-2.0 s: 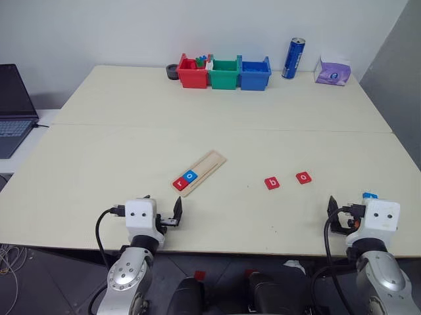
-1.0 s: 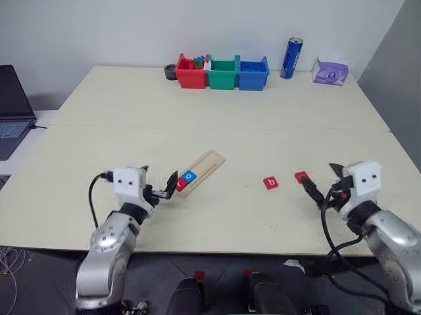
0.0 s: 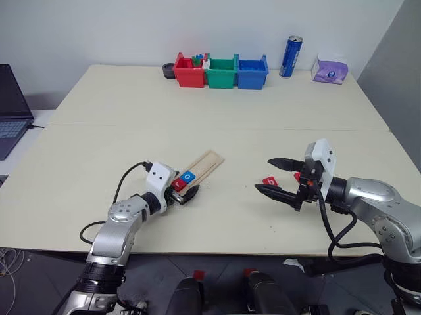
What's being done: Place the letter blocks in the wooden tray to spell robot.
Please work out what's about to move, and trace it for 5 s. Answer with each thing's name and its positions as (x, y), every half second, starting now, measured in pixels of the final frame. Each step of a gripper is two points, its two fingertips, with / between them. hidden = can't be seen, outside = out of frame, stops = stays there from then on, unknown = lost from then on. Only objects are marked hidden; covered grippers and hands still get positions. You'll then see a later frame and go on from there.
wooden tray: (197, 174) (195, 173) (199, 179) (220, 190) (222, 198) stops
red letter r block: (178, 184) (178, 184) (178, 190) (194, 188) (197, 194) stops
blue letter o block: (187, 177) (187, 177) (189, 183) (208, 188) (210, 195) stops
red letter b block: (270, 182) (269, 182) (270, 182) (270, 182) (270, 182) (270, 182) (269, 182) (270, 182) (270, 182) (272, 182) (280, 205)
left gripper: (179, 172)/(199, 185) (180, 172)/(198, 184) (184, 177)/(198, 194) (208, 178)/(209, 203) (212, 185)/(210, 210) (213, 186)/(211, 211) (207, 182)/(203, 209) (209, 178)/(209, 207) (212, 174)/(215, 204) (215, 171)/(220, 201) (220, 190)/(222, 224)
right gripper: (254, 185)/(267, 161) (253, 182)/(266, 159) (257, 183)/(269, 159) (261, 205)/(266, 173) (261, 209)/(265, 175) (258, 203)/(262, 171) (259, 192)/(269, 167) (262, 190)/(272, 170) (265, 188)/(275, 172) (268, 187)/(276, 177) (276, 209)/(286, 200)

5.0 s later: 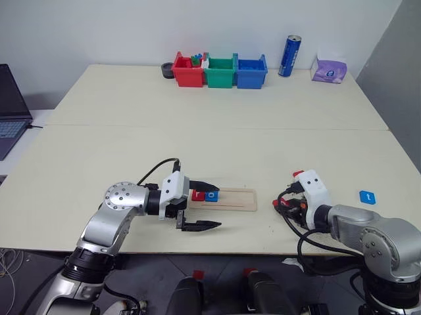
red letter b block: (280, 205) (279, 208) (278, 208) (278, 208) (278, 203) (253, 188) (236, 195) (232, 192) (231, 196) (230, 199) (230, 199)
left gripper: (220, 190)/(222, 224) (222, 190)/(223, 223) (227, 187)/(228, 221) (226, 191)/(227, 226) (221, 189)/(223, 222) (189, 185)/(194, 216) (177, 186)/(183, 217) (178, 184)/(184, 214) stops
right gripper: (276, 209)/(286, 200) (279, 211)/(295, 192) (279, 224)/(277, 194) (274, 225)/(270, 196) (271, 213)/(269, 196) (243, 194)/(245, 182) (226, 201)/(228, 189) (222, 198)/(224, 186) (222, 201)/(225, 185) (222, 206)/(226, 183) (223, 205)/(228, 180)

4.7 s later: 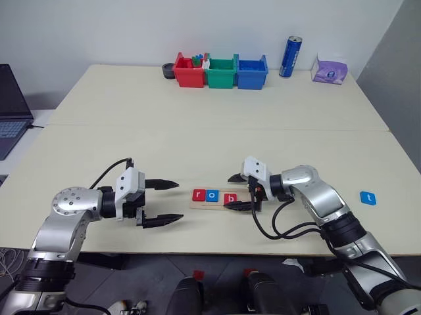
red letter o block: hidden hidden hidden hidden hidden hidden (302, 177) (301, 177) (302, 180) (294, 195) (282, 207)
left gripper: (180, 185)/(184, 215) (181, 183)/(185, 213) (181, 182)/(185, 212) (181, 182)/(185, 212) (181, 182)/(185, 213) (200, 175)/(206, 206) (223, 167)/(233, 196) (241, 161)/(254, 189) (239, 166)/(252, 193) (238, 174)/(249, 204) (237, 182)/(246, 213)
right gripper: (223, 205)/(228, 180) (223, 205)/(228, 179) (223, 204)/(228, 178) (224, 202)/(228, 176) (227, 201)/(232, 175) (251, 188)/(262, 166) (274, 178)/(293, 162) (285, 175)/(311, 166) (291, 177)/(314, 173) (287, 196)/(302, 192) (280, 207)/(294, 194)

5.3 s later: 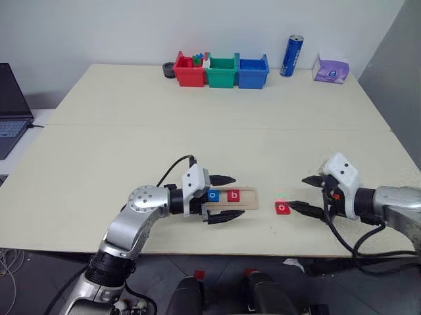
red letter o block: (282, 208) (281, 207) (279, 205) (266, 197) (248, 198) (247, 195) (247, 194) (247, 194) (247, 194) (247, 194) (241, 195)
left gripper: (236, 180)/(245, 211) (236, 184)/(242, 217) (233, 184)/(239, 216) (217, 183)/(223, 215) (194, 189)/(200, 220) (195, 185)/(202, 216) stops
right gripper: (287, 203)/(301, 180) (281, 218)/(285, 192) (276, 214)/(279, 197) (266, 204)/(267, 191) (249, 204)/(248, 191) (248, 202)/(247, 188) (249, 200)/(249, 184) (255, 197)/(255, 176) (254, 191)/(254, 188) (252, 192)/(252, 190) (247, 194)/(247, 192)

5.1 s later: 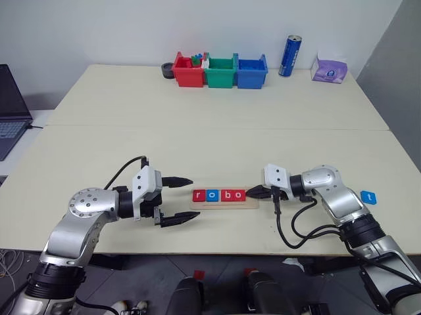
red letter b block: (227, 196) (222, 195) (220, 195) stops
red letter o block: (239, 196) (235, 196) (233, 196) stops
blue letter t block: (368, 198) (369, 198) hidden hidden (370, 198) (367, 196) (337, 196) (296, 199) (284, 203) stops
left gripper: (193, 182)/(201, 213) (192, 182)/(199, 213) (193, 180)/(201, 210) (231, 171)/(241, 202) (273, 164)/(285, 194) (284, 166)/(296, 197) (264, 172)/(276, 202) (234, 179)/(246, 209) (227, 187)/(239, 218) (226, 189)/(237, 221) (227, 190)/(237, 223)
right gripper: (245, 194)/(245, 192) (242, 195)/(242, 193) (252, 189)/(253, 186) (300, 185)/(313, 184) (344, 188)/(375, 189) (355, 190)/(378, 194) (329, 195)/(345, 196) (290, 201)/(305, 197) (279, 206)/(294, 196) (287, 209)/(301, 186) (280, 220)/(281, 191)

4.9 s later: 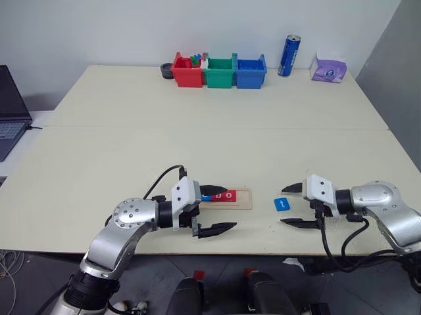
blue letter t block: (282, 205) (282, 205) (279, 203) (253, 194) (247, 194) (243, 194) stops
left gripper: (228, 190)/(237, 223) (227, 190)/(236, 223) (222, 188)/(230, 222) (185, 181)/(194, 211) (191, 179)/(201, 209) stops
right gripper: (280, 220)/(282, 191) (279, 219)/(278, 192) (278, 211)/(278, 198) (254, 200)/(253, 187) (247, 201)/(245, 188) (244, 201)/(243, 187) (244, 209)/(241, 181) (241, 188)/(243, 167) (240, 186)/(241, 175) (239, 187)/(239, 181) (237, 188)/(237, 186)

